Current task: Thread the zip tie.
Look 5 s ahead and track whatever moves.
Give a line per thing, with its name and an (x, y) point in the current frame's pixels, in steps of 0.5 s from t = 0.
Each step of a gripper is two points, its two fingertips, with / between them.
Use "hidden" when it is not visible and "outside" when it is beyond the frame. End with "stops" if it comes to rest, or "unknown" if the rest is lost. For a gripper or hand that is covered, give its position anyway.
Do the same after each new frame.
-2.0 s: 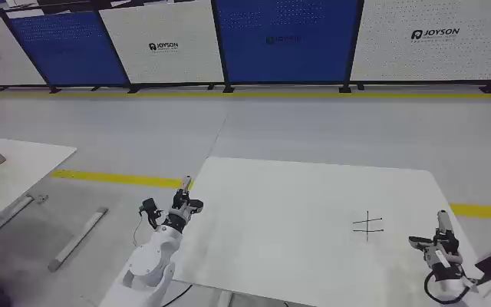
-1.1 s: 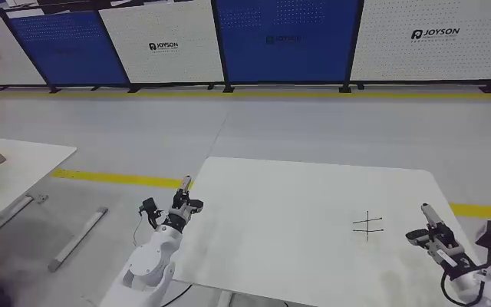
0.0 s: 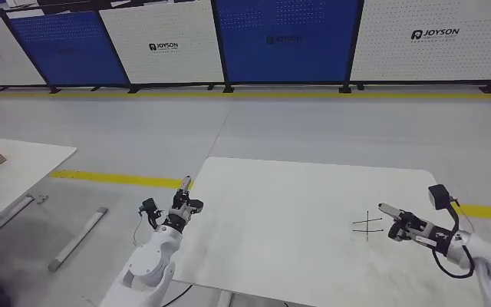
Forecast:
right gripper: (379, 206)/(390, 236) (390, 201)/(396, 233) (377, 205)/(395, 238) (381, 209)/(401, 242) (379, 213)/(402, 245) (374, 216)/(400, 245) (373, 219)/(397, 244) (376, 223)/(393, 242) (378, 225)/(389, 238) (380, 227)/(386, 235) (384, 227)/(386, 232)

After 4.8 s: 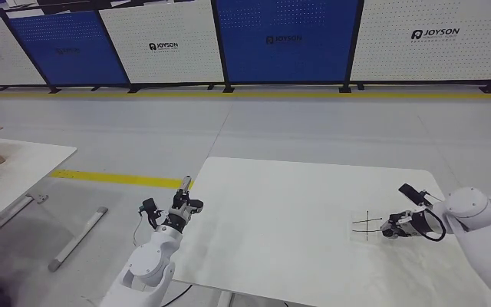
black zip tie: (367, 231) (373, 227) (376, 225) (373, 221) (368, 213) (366, 210) (355, 204) (352, 198) (340, 195) (336, 192) (326, 195)
right gripper: (381, 229)/(384, 233) (388, 225)/(390, 230) (392, 223)/(394, 229) (389, 219)/(391, 224) (384, 212)/(386, 216) (382, 210)/(383, 213) (370, 203)/(372, 207) (366, 198)/(368, 201) (354, 195)/(356, 198) (349, 192)/(352, 196) (339, 195)/(341, 198)

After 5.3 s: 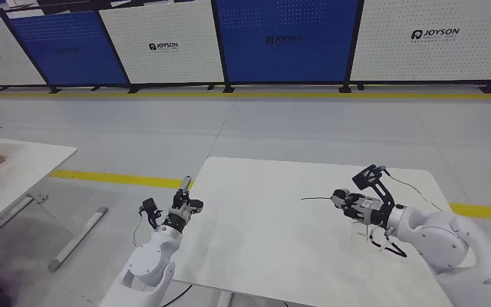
black zip tie: (318, 198) (316, 195) (313, 195) (313, 195) (311, 195) (310, 194) (307, 194) (302, 194) (298, 194) (295, 195) (293, 197)
left gripper: (189, 177)/(202, 205) (203, 180)/(215, 211) (228, 194)/(235, 230) (228, 193)/(234, 229) (228, 193)/(234, 229) (228, 193)/(234, 229) (229, 193)/(235, 229) (230, 192)/(238, 228) (231, 191)/(240, 227) (239, 191)/(249, 228) (249, 191)/(258, 229)
right gripper: (331, 197)/(333, 200) (329, 194)/(331, 197) (325, 195)/(327, 197) (325, 195)/(326, 197) (323, 194)/(324, 197) (321, 192)/(321, 196) (317, 193)/(317, 196) (312, 194)/(312, 197) (306, 195)/(306, 198) (303, 197)/(303, 199) (301, 198)/(301, 201)

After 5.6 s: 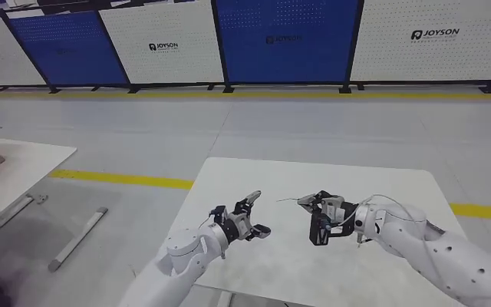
left gripper: (260, 191)/(270, 231) (266, 187)/(278, 227) (269, 185)/(280, 225) (270, 185)/(282, 224) (271, 184)/(282, 223) (271, 184)/(282, 223) (274, 186)/(285, 222) (279, 189)/(288, 219) (284, 192)/(292, 216) (288, 204)/(290, 207) (284, 191)/(293, 218)

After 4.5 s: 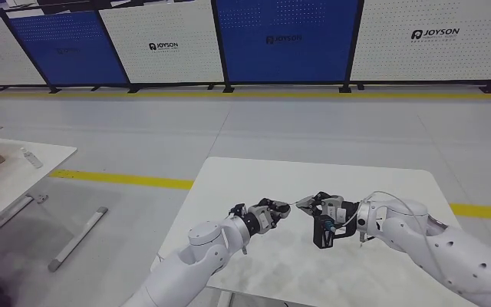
left gripper: (288, 204)/(290, 207) (284, 191)/(293, 218) (288, 199)/(294, 213) (290, 206)/(292, 209) (287, 203)/(289, 207) stops
right gripper: (296, 203)/(296, 205) (296, 203)/(296, 205) (296, 203)/(296, 205) (295, 203)/(295, 206) (316, 180)/(304, 212) (334, 170)/(311, 215) (331, 175)/(312, 215) (327, 181)/(320, 211) (323, 188)/(328, 208) (320, 191)/(332, 205) (327, 202)/(329, 218)

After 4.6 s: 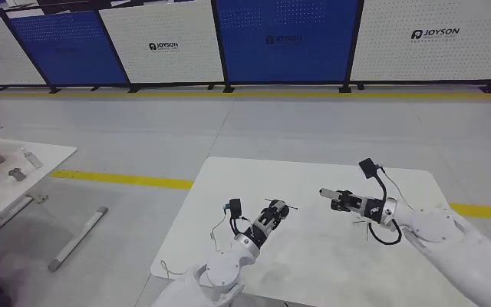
black zip tie: (282, 204) (282, 204) (282, 204) (283, 207) (285, 209) (288, 213) (291, 216) stops
left gripper: (283, 202)/(286, 206) (283, 202)/(286, 206) (283, 202)/(286, 206) (285, 205)/(288, 209) (287, 207)/(289, 212) (290, 211)/(292, 215) (293, 213)/(295, 218) stops
right gripper: (320, 191)/(332, 205) (328, 204)/(328, 222) (329, 205)/(328, 223) (323, 208)/(323, 227) (317, 210)/(319, 230) (311, 211)/(314, 231) (306, 209)/(309, 229) (302, 209)/(307, 228) (300, 212)/(305, 226) (301, 216)/(303, 224) (302, 218)/(304, 222)

